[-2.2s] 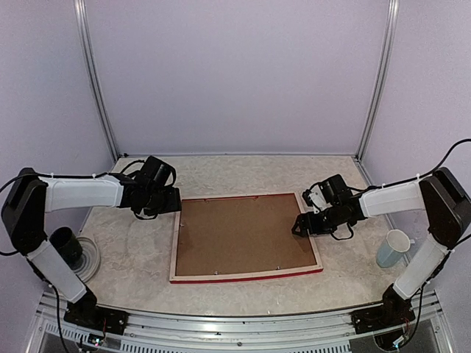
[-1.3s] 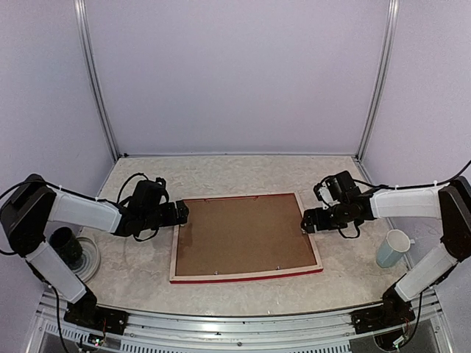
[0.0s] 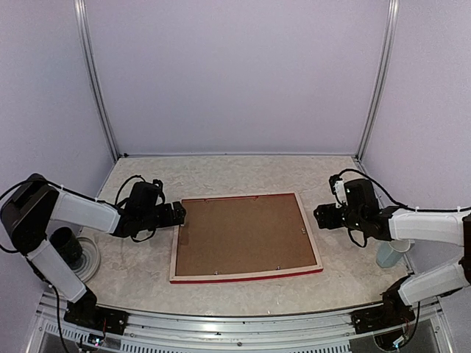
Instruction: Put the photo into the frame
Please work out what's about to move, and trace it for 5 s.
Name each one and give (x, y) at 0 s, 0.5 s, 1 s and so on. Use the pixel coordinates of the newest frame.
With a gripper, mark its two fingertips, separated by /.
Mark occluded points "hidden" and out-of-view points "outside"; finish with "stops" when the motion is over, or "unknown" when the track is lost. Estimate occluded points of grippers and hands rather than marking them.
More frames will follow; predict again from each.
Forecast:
robot's right gripper: (314, 213)/(335, 209) (301, 224)/(317, 221) (301, 231)/(313, 229) (302, 228)/(312, 226) (302, 230)/(310, 229) (302, 228)/(308, 227) (302, 228)/(309, 226) (295, 213)/(309, 208) (297, 231)/(308, 225) (300, 230)/(308, 225) (300, 228)/(306, 225)

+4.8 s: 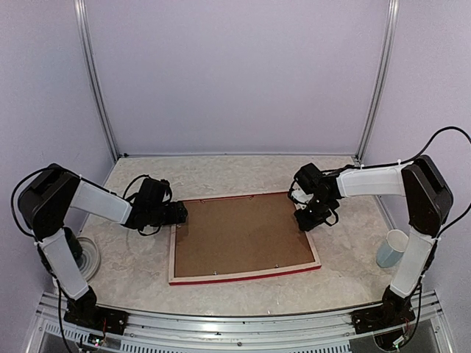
robot's left gripper: (167, 216)/(187, 213) (171, 215)/(187, 212) (171, 214)/(187, 212) (162, 220)/(182, 217) (165, 217)/(189, 214) (178, 216)/(204, 220) (211, 230)/(235, 251) (226, 240)/(243, 268) (238, 250)/(247, 283) (239, 267)/(243, 290) (243, 270)/(245, 283)
robot's right gripper: (301, 229)/(306, 226) (300, 228)/(305, 225) (300, 227)/(308, 223) (302, 212)/(318, 206) (301, 219)/(326, 211) (306, 221)/(332, 215) (307, 218)/(333, 213) (304, 225)/(327, 222) (301, 227)/(322, 226) (302, 225)/(323, 226) (304, 224)/(324, 225)

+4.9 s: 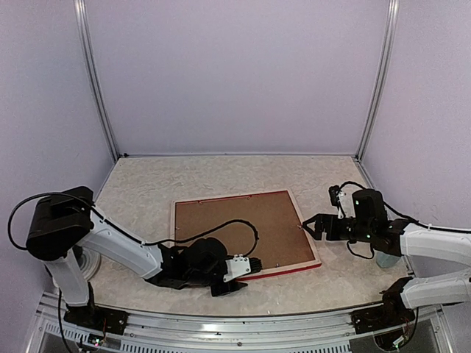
red picture frame: (240, 235) (240, 235) (233, 234) (231, 234) (230, 234) (229, 232) (229, 232) (233, 231) (233, 231) (233, 231) (236, 227)
robot's left gripper: (242, 270)/(246, 285) (246, 274)/(247, 278) (241, 271)/(242, 275) (241, 268)/(242, 272) (241, 268)/(242, 273) (238, 266)/(240, 275) (239, 254)/(248, 284) (234, 254)/(241, 279) (233, 256)/(238, 271) (235, 260)/(237, 267) (243, 248)/(245, 256)
robot's right gripper: (304, 224)/(324, 225) (303, 225)/(323, 227) (303, 236)/(320, 241) (300, 242)/(310, 253) (302, 242)/(305, 250) (303, 241)/(304, 245) (303, 241)/(304, 245) (309, 238)/(309, 243) (310, 240)/(310, 244) (309, 239)/(310, 245) (312, 227)/(315, 246)

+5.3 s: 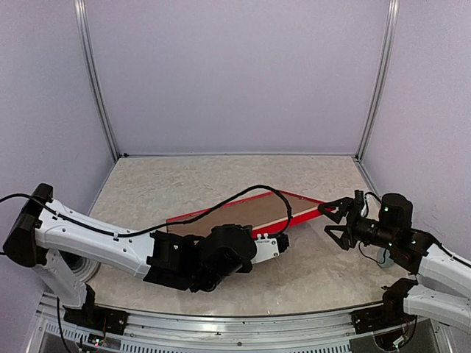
red picture frame: (237, 224) (241, 219) (239, 215) (234, 201) (221, 177) (211, 165) (204, 159) (202, 162) (206, 169) (209, 182) (213, 196)
robot's left gripper: (250, 228)/(252, 236) (248, 219)/(250, 227) (243, 211)/(245, 220) (239, 192)/(243, 199) (225, 160)/(231, 167) (206, 139)/(213, 142) (190, 128)/(197, 129) (178, 131)/(184, 130) (177, 140)/(182, 138) (173, 156)/(177, 153) (177, 168)/(180, 165)
robot's right gripper: (319, 207)/(326, 228) (327, 194)/(336, 214) (331, 185)/(342, 203) (331, 185)/(343, 203) (328, 193)/(340, 211) (324, 196)/(336, 214) (322, 197)/(334, 214) (320, 197)/(331, 215) (315, 204)/(327, 221) stops

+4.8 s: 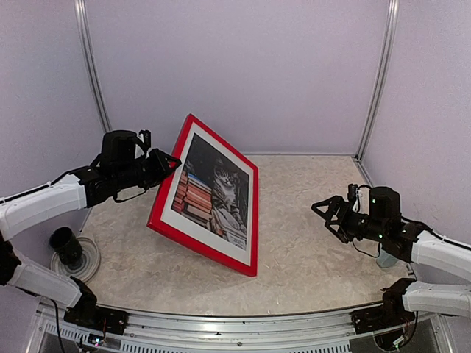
red picture frame: (211, 193) (216, 201) (220, 204) (222, 209) (226, 213) (235, 218) (240, 222) stops
robot's left gripper: (175, 166)/(179, 162) (178, 176)/(182, 172) (182, 178)/(185, 174) (180, 188)/(186, 182) (183, 199)/(190, 192) (189, 213)/(197, 206) (194, 225)/(205, 216) (198, 220)/(212, 208) (195, 219)/(212, 206) (182, 214)/(203, 202) (150, 190)/(176, 182)
robot's right gripper: (313, 206)/(326, 223) (313, 208)/(325, 225) (306, 217)/(321, 234) (293, 217)/(309, 232) (278, 211)/(294, 225) (270, 210)/(286, 222) (275, 207)/(291, 219) (279, 205)/(295, 217) (288, 203)/(305, 215) (295, 196)/(313, 206) (321, 194)/(345, 194)

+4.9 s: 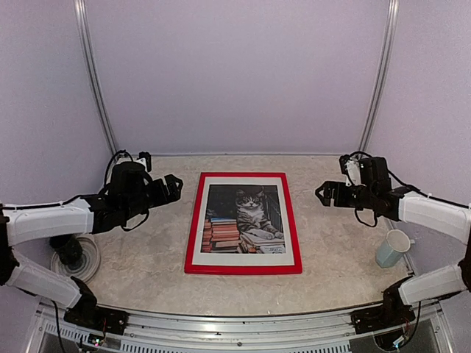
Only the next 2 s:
robot's left gripper: (156, 190)/(181, 183) (111, 193)/(135, 187) (97, 198)/(117, 188) stops
robot's right gripper: (317, 192)/(340, 194) (340, 194)/(365, 191) (349, 195)/(372, 194) (353, 200)/(377, 199) (362, 192)/(387, 191)

